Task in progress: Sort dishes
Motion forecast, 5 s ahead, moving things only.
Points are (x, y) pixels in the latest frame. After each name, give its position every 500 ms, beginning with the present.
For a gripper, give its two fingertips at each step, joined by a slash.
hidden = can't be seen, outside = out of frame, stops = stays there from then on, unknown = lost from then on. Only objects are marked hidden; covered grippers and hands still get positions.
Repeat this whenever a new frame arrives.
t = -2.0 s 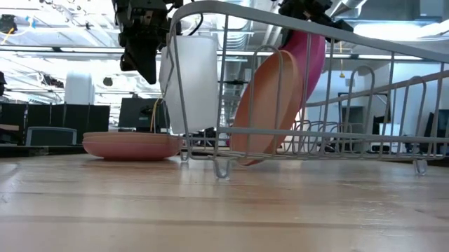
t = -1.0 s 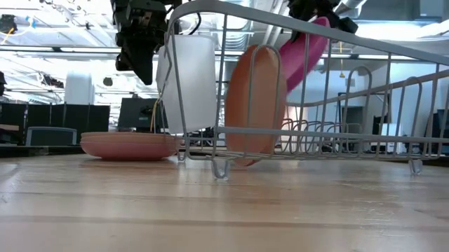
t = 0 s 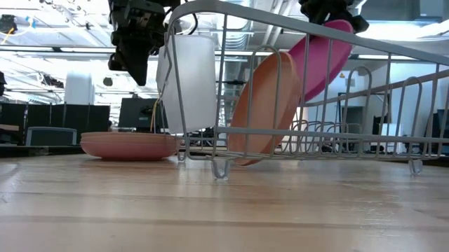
magenta plate: (313, 63) (310, 73) (308, 76) (307, 77) (306, 74) (309, 75) (311, 76) (310, 52) (317, 62) (319, 69) (319, 73)
orange plate: (264, 108) (260, 107) (259, 107) (257, 107) (257, 107) (257, 107) (257, 107) (243, 102) (249, 104) (254, 106) (255, 107)
robot's right gripper: (309, 42)/(316, 48) (307, 52)/(315, 57) (306, 51)/(313, 57) (305, 49)/(313, 55) (300, 45)/(309, 53) (307, 52)/(318, 61) (306, 52)/(316, 59) (309, 43)/(312, 47) (316, 49)/(320, 52) (315, 54)/(319, 56) (316, 59)/(320, 61)

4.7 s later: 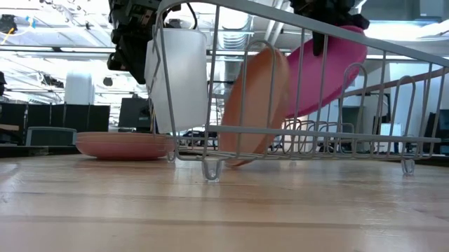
magenta plate: (320, 72) (319, 74) (325, 65) (327, 62) (326, 67) (324, 70) (319, 71) (315, 73) (312, 73) (310, 71) (299, 83)
robot's right gripper: (317, 56)/(321, 58) (316, 63)/(320, 65) (323, 55)/(326, 57) (326, 47)/(329, 48) (326, 57)/(329, 57) (325, 54)/(327, 54) (322, 58)/(324, 59) (307, 57)/(311, 58) (305, 54)/(311, 56) (299, 53)/(316, 60) (281, 32)/(297, 43)

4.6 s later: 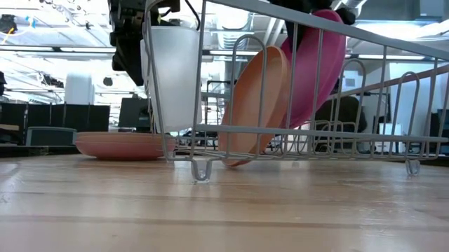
magenta plate: (309, 71) (296, 86) (283, 102) stops
peach plate: (126, 141) (126, 141) (126, 141) (126, 141) (126, 141) (126, 141) (124, 141) (121, 141) (119, 141) (118, 141) (110, 137)
pink plate: (126, 149) (126, 149) (126, 149) (126, 149) (126, 149) (126, 149) (124, 149) (121, 149) (119, 149) (118, 149) (111, 149)
robot's left gripper: (140, 84)/(140, 84) (136, 84)/(136, 84) (138, 84)/(138, 84) (93, 84)/(92, 81) (99, 114)/(88, 110) (93, 129)/(87, 127) (102, 132)/(98, 132) (98, 130)/(89, 129) (93, 133)/(84, 131) (84, 136)/(81, 135) (78, 128)/(78, 128)
robot's right gripper: (298, 52)/(315, 60) (281, 27)/(295, 38) (291, 34)/(299, 39) outside/(318, 9) outside/(332, 0) stops

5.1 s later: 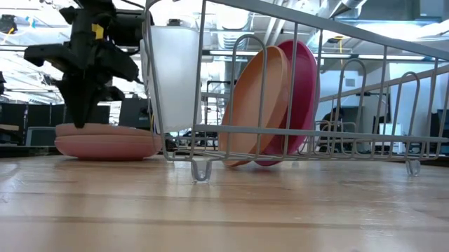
peach plate: (108, 136) (106, 118) (104, 102) (105, 95) (112, 84) (145, 55) (178, 26) (204, 7) (228, 2) (251, 0) (263, 0)
robot's left gripper: (78, 124)/(78, 124) (74, 101)/(74, 101) (81, 68)/(81, 68) (98, 65)/(98, 65) (116, 57)/(116, 57) (143, 36)/(143, 36) outside outside outside outside outside
robot's right gripper: outside/(332, 1) outside/(332, 1) outside/(332, 1) outside outside outside outside outside outside outside outside

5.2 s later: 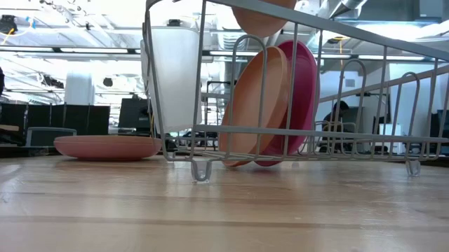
peach plate: (265, 0) (262, 1) (253, 1) (264, 0) (288, 0) (311, 5) (334, 12) (356, 19) (366, 47) (353, 54) (342, 61)
robot's right gripper: outside outside outside outside outside outside outside (350, 29)/(350, 29) (337, 51)/(337, 51) (318, 56)/(318, 56) (316, 59)/(317, 59)

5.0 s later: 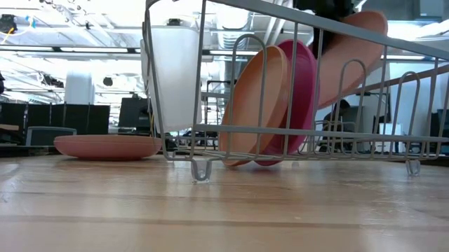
peach plate: (342, 61) (342, 68) (341, 70) stops
robot's left gripper: outside outside outside outside outside outside outside outside (163, 6)/outside (119, 20)/(133, 15) (109, 47)/(124, 45)
robot's right gripper: (316, 59)/(317, 59) (316, 65)/(317, 65) (315, 70)/(315, 70) (315, 65)/(316, 65) (311, 63)/(311, 63) (314, 68)/(315, 68) (312, 69)/(313, 69) (318, 72)/(319, 72) (313, 71)/(313, 71) (307, 70)/(307, 70) (304, 69)/(305, 69)

